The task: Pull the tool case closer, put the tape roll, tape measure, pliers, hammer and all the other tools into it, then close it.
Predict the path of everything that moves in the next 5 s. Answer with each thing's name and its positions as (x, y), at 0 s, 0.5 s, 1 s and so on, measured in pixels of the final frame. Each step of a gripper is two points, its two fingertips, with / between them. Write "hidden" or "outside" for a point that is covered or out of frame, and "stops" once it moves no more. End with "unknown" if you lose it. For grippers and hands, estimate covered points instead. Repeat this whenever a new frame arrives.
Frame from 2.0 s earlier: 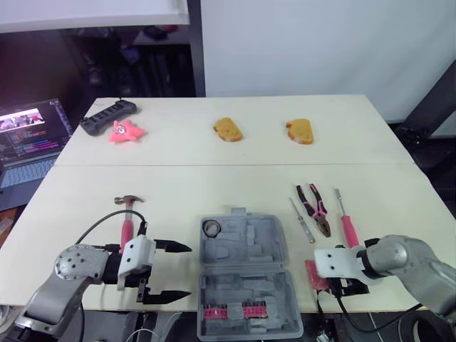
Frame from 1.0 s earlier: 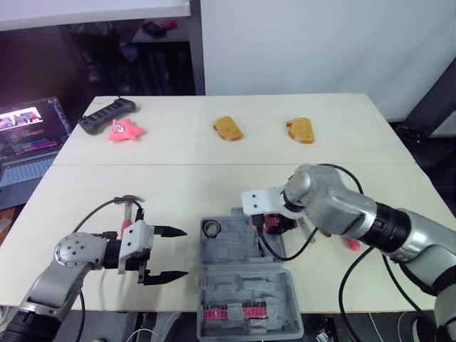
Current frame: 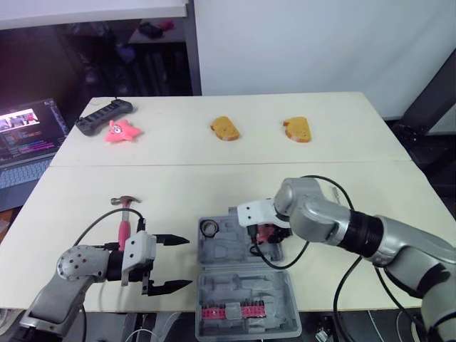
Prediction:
pink and black pliers: hidden hidden (313, 208) (314, 208) (315, 209) (315, 211) (314, 215) (314, 218) (313, 220) (315, 221) (316, 217)
thin clear tester screwdriver: hidden hidden (301, 221) (302, 221) (303, 222) hidden hidden hidden (302, 232) (303, 233) hidden
left gripper: (190, 242)/(192, 281) (191, 242)/(194, 281) (191, 242)/(194, 281) (191, 241)/(194, 281) (190, 241)/(194, 280) (190, 239)/(194, 279) (190, 238)/(195, 277) (190, 237)/(195, 276) (190, 237)/(195, 276) (191, 236)/(196, 274) (191, 233)/(196, 271)
right gripper: (267, 241)/(266, 224) (265, 244)/(264, 220) (264, 241)/(262, 219) (261, 231)/(262, 214) (258, 221)/(262, 208) (259, 224)/(262, 216) (261, 232)/(263, 227) (263, 237)/(263, 234) stops

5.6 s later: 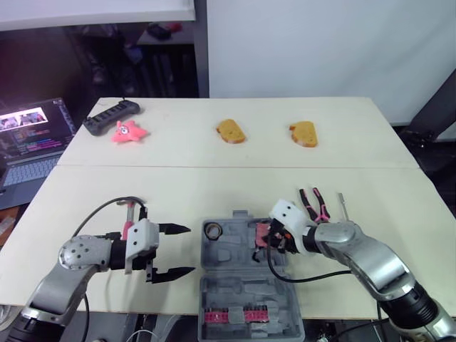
pink and black pliers: (318, 213) (319, 221) (315, 222) (310, 220) (310, 216) (317, 212) (318, 213) (316, 212) (317, 212) (314, 212) (312, 211)
left gripper: (191, 230)/(196, 268) (191, 230)/(195, 268) (191, 229)/(195, 267) (191, 228)/(196, 266) (190, 226)/(195, 264) (171, 225)/(178, 260) (71, 230)/(89, 254) (51, 233)/(71, 255) (138, 232)/(146, 266) (175, 232)/(179, 271) (188, 232)/(191, 272)
right gripper: (262, 239)/(263, 237) (265, 244)/(266, 241) (262, 242)/(263, 239) (258, 239)/(258, 236) (261, 232)/(263, 226) (291, 231)/(301, 217) (382, 275)/(408, 254) (390, 279)/(418, 259) (332, 252)/(361, 240) (313, 237)/(337, 230) (311, 230)/(327, 226)

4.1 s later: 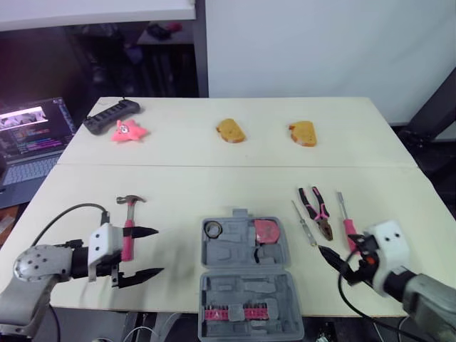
grey tool case: (249, 279) (246, 278) (244, 278) (244, 278) (244, 278) (243, 278) (245, 278) (244, 277) (241, 278) stops
pink and black pliers: (317, 212) (314, 211) (312, 211) (300, 211) (281, 211) (262, 212) (241, 237) (235, 248) (230, 251) stops
left gripper: (159, 232)/(165, 269) (179, 232)/(182, 271) (188, 232)/(191, 272) (186, 231)/(190, 270) (180, 230)/(185, 267) (175, 228)/(180, 264) (164, 239)/(168, 276) (163, 242)/(167, 279) (163, 239)/(168, 276) (165, 236)/(170, 273) (165, 236)/(170, 273)
right gripper: (318, 246)/(348, 236) (312, 235)/(334, 228) (311, 230)/(326, 226) (304, 228)/(313, 224) (290, 226)/(297, 221) (276, 223)/(280, 217) (259, 242)/(259, 235) (252, 251)/(252, 244) (248, 255)/(248, 247) (234, 252)/(234, 247) (216, 245)/(217, 242)

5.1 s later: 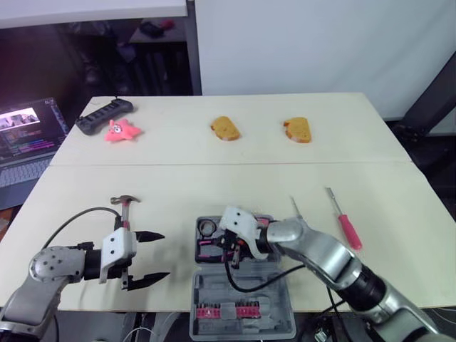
grey tool case: (240, 277) (239, 276) (243, 280) (243, 280) (243, 279) (240, 273) (244, 241) (242, 235) (239, 237) (236, 240) (234, 242)
pink tape measure: (261, 227) (260, 227) (264, 232) (263, 232) (262, 232) (261, 227) (263, 204) (266, 202) (262, 203) (258, 204) (254, 204)
pink and black pliers: (229, 251) (228, 250) (232, 254) (232, 253) (232, 253) (231, 248) (236, 220) (237, 214) (233, 216) (229, 219) (227, 221)
black tape roll: (207, 227) (207, 227) (210, 231) (210, 230) (209, 230) (208, 225) (216, 202) (219, 194) (214, 197) (210, 200) (207, 202)
left gripper: (165, 237)/(170, 273) (165, 237)/(170, 274) (162, 237)/(167, 273) (175, 249)/(178, 271) (188, 262)/(189, 269) (202, 263)/(202, 265) (209, 232)/(209, 234) (210, 222)/(210, 224) (207, 226)/(207, 228) (203, 229)/(203, 232) (200, 232)/(200, 235)
right gripper: (213, 243)/(214, 240) (222, 252)/(222, 249) (228, 256)/(229, 253) (254, 261)/(255, 259) (280, 267)/(281, 264) (274, 261)/(275, 258) (270, 228)/(271, 225) (269, 225)/(269, 222) (266, 227)/(266, 224) (263, 228)/(263, 225) (260, 229)/(261, 227)

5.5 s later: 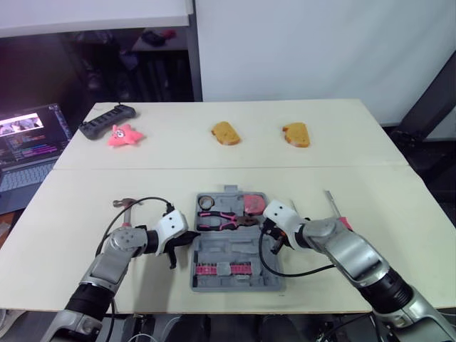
thin clear tester screwdriver: (300, 223) (301, 223) (304, 223) (305, 223) (307, 224) (306, 223) (303, 222) (309, 204) (310, 201) (305, 213) (299, 226)
left gripper: (201, 233)/(201, 235) (191, 233)/(191, 235) (158, 230)/(160, 234) (118, 225)/(126, 236) (81, 228)/(96, 247) (128, 228)/(139, 257) (177, 227)/(183, 262) (183, 227)/(189, 263) (184, 227)/(191, 263) (186, 226)/(193, 261) (187, 225)/(195, 260)
right gripper: (261, 229)/(261, 227) (272, 227)/(273, 224) (297, 225)/(301, 219) (321, 232)/(334, 220) (353, 245)/(376, 228) (321, 234)/(346, 223) (295, 226)/(310, 222) (306, 209)/(312, 205) (308, 204)/(314, 199) (301, 219)/(312, 210) (295, 233)/(310, 221)

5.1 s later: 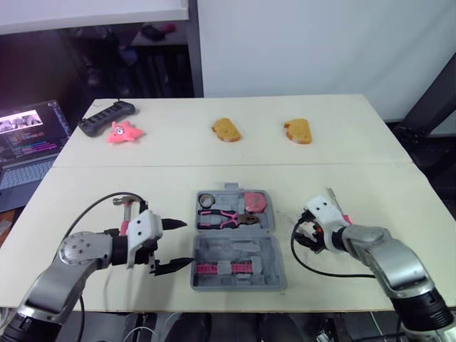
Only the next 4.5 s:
thin clear tester screwdriver: (298, 228) (300, 229) (296, 227) (299, 229) (299, 229) (305, 216) (296, 222) (298, 231) (301, 241) (296, 239)
left gripper: (187, 224)/(195, 259) (189, 224)/(197, 259) (187, 222)/(195, 255) (193, 222)/(201, 255) (193, 223)/(202, 257) (194, 221)/(203, 254) stops
right gripper: (294, 236)/(309, 223) (291, 222)/(306, 202) (300, 228)/(289, 203) (297, 236)/(291, 221) (298, 233)/(299, 227) (298, 221)/(301, 218) (285, 224)/(285, 216) (287, 230)/(289, 224) (288, 236)/(292, 232) (287, 237)/(309, 229)

